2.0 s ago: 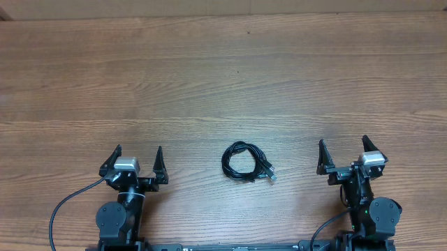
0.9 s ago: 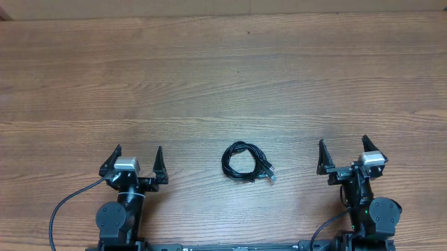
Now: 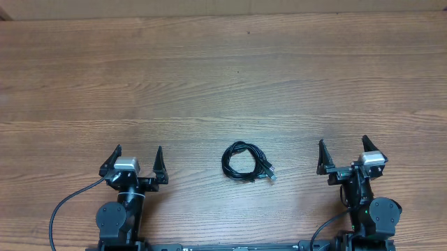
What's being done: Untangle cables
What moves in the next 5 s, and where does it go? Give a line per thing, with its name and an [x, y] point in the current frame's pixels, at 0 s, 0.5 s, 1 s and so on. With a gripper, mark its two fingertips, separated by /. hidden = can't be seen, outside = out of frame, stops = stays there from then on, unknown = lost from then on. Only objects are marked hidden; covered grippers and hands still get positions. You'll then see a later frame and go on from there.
black cable bundle: [247, 162] [247, 162] [247, 162] [247, 162] [247, 162] [247, 162] [247, 162] [245, 162] [244, 163] [240, 155] [233, 125]
robot's left gripper: [122, 146]/[159, 147] [122, 146]/[159, 147] [122, 146]/[159, 147] [122, 146]/[159, 147] [132, 147]/[169, 153] [159, 132]/[189, 139] [179, 126]/[197, 122] [207, 144]/[232, 151] [215, 152]/[235, 157] [221, 158]/[221, 158] [207, 120]/[220, 120]

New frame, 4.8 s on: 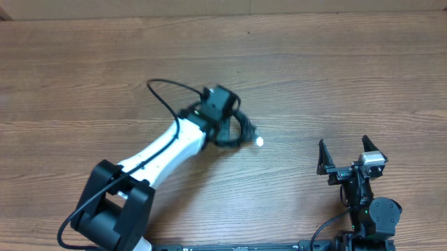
black cable bundle: [234, 128] [232, 120] [232, 120] [232, 120] [234, 118] [232, 122] [230, 126] [230, 126] [230, 126] [230, 126] [235, 129]
robot's left gripper: [212, 127]/[213, 127] [202, 127]/[228, 126] [210, 103]/[229, 120] [220, 92]/[232, 109] [227, 99]/[233, 110] [227, 103]/[227, 103] [209, 115]/[229, 121] [215, 119]/[227, 126] [212, 114]/[223, 120] [216, 120]/[217, 121] [213, 125]/[213, 125]

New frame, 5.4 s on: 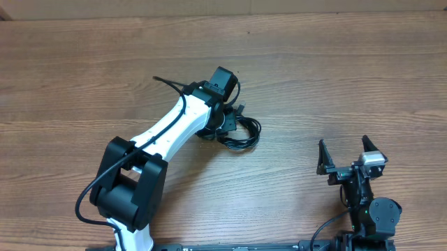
black cable bundle: [239, 130] [244, 133] [247, 135] [248, 135] [246, 135] [244, 135] [243, 134] [244, 134] [244, 134] [242, 132] [241, 119]
robot's left gripper: [222, 131]/[222, 131] [227, 133]/[227, 133] [222, 138]/[235, 135] [220, 133]/[228, 132] [222, 136]/[230, 136] [224, 137]/[226, 137] [225, 136]/[227, 136] [226, 135]/[227, 135] [227, 135]/[228, 135] [225, 135]/[225, 135] [221, 127]/[222, 127]
robot's right gripper: [323, 141]/[361, 137] [308, 149]/[314, 149] [302, 153]/[306, 157] [300, 142]/[304, 157] [296, 146]/[302, 165] [295, 146]/[302, 165] [291, 149]/[297, 169] [291, 150]/[297, 169] [292, 149]/[298, 169] [277, 153]/[282, 172] [257, 153]/[262, 167]

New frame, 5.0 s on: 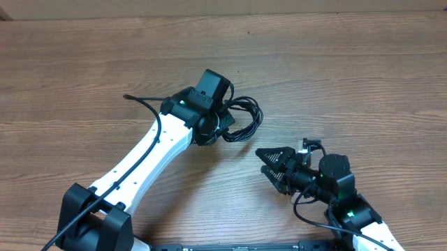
black cable bundle: [241, 119] [245, 123] [249, 125] [253, 121] [256, 116] [246, 118] [237, 114] [239, 116] [244, 120] [249, 124] [252, 129]
robot's left gripper: [221, 127]/[222, 127] [226, 132]/[226, 132] [230, 135]/[230, 135] [237, 126]/[237, 126] [251, 129]/[251, 129] [249, 124]/[249, 124] [236, 114]/[236, 114] [240, 123]/[240, 123] [247, 125]/[247, 125] [252, 122]/[252, 122] [257, 123]/[257, 123]
robot's right gripper: [257, 153]/[262, 167] [250, 142]/[252, 155] [248, 141]/[248, 144] [251, 136]/[251, 137] [260, 137]/[260, 137] [256, 141]/[257, 143] [245, 145]/[248, 153] [250, 139]/[250, 151] [251, 138]/[250, 147] [253, 145]/[253, 145] [263, 153]/[263, 153]

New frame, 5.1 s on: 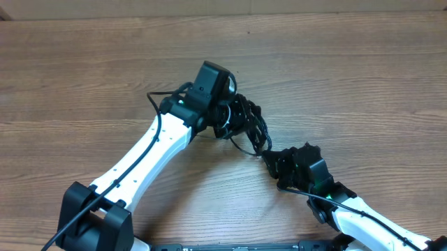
black cable bundle: [253, 130] [253, 123] [254, 116] [251, 125] [253, 126] [255, 122] [255, 122] [255, 122] [255, 122] [246, 128] [237, 134]
robot's left gripper: [255, 121]/[256, 121] [249, 106]/[249, 106] [241, 93]/[241, 93] [241, 94]/[242, 94] [203, 110]/[226, 108] [196, 111]/[228, 105] [173, 106]/[203, 94] [171, 109]/[201, 96] [173, 115]/[197, 105] [173, 118]/[196, 108] [178, 123]/[199, 113]
robot's right gripper: [265, 155]/[265, 155] [268, 158]/[268, 159] [280, 147]/[280, 149] [282, 137]/[284, 142] [282, 145]/[285, 152] [283, 141]/[293, 152] [289, 118]/[305, 131] [267, 119]/[281, 127] [270, 116]/[277, 122] [261, 121]/[261, 121] [243, 115]/[243, 115]

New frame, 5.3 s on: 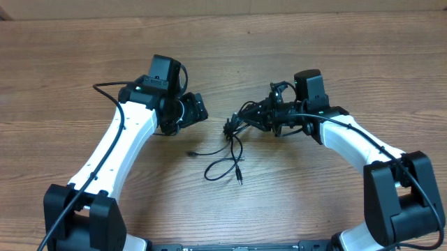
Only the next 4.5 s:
black cable bundle: [231, 137] [223, 153] [221, 159] [221, 159] [220, 160] [220, 163] [218, 163] [207, 155] [196, 146] [190, 142]
robot's left gripper: [184, 124]/[207, 114] [180, 125]/[205, 114] [179, 125]/[201, 116] [171, 124]/[191, 113] [149, 128]/[175, 107] [149, 128]/[175, 107] [149, 128]/[175, 107] [149, 128]/[175, 108] [164, 123]/[185, 112] [186, 115]/[200, 106]
robot's right gripper: [240, 117]/[240, 117] [224, 126]/[224, 126] [246, 141]/[260, 150] [239, 133]/[258, 132] [224, 166]/[234, 151] [227, 167]/[235, 154] [235, 171]/[235, 170] [203, 154]/[203, 153] [196, 156]/[196, 155] [200, 145]/[200, 145]

